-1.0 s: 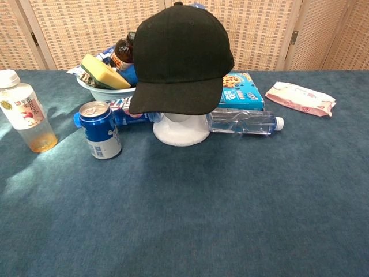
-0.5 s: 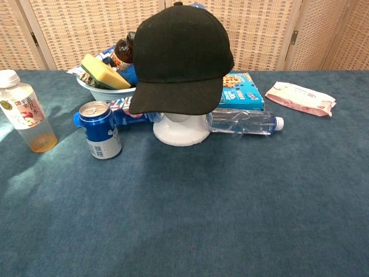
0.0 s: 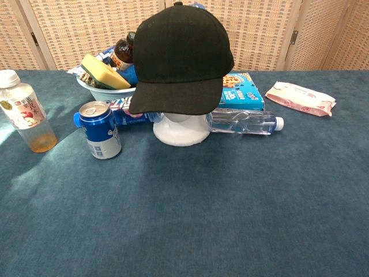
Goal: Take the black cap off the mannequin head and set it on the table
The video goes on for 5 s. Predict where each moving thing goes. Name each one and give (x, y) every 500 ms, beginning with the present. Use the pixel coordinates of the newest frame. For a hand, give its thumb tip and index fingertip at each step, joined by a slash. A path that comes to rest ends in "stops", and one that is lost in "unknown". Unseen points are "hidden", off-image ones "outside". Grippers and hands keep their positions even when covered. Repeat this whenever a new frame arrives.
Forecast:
black baseball cap: (180, 61) (180, 61) (180, 61) (180, 61) (179, 59) (176, 51) (172, 41) (166, 34) (162, 26) (167, 10) (194, 3)
five-fingered robot hand: outside (321, 126)/(293, 87) (264, 126)/(237, 90) (223, 124)/(201, 92) (202, 117)/(185, 93) (186, 93)/(178, 81) (173, 61)/(169, 52) (161, 25)/(158, 18) (156, 0)/(153, 0) outside outside

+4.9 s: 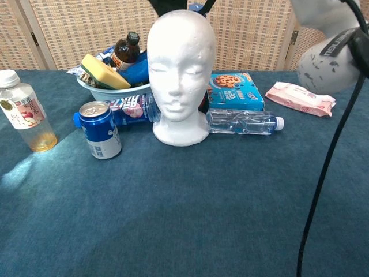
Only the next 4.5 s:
black baseball cap: (178, 1) (256, 13) (290, 32) (310, 54) (313, 78) (317, 93) (321, 98) stops
five-fingered robot hand: outside outside (322, 0)/(319, 0) (327, 11)/(325, 10) (334, 64)/(335, 60) (332, 113)/(332, 98) (327, 142)/(314, 103) outside outside outside

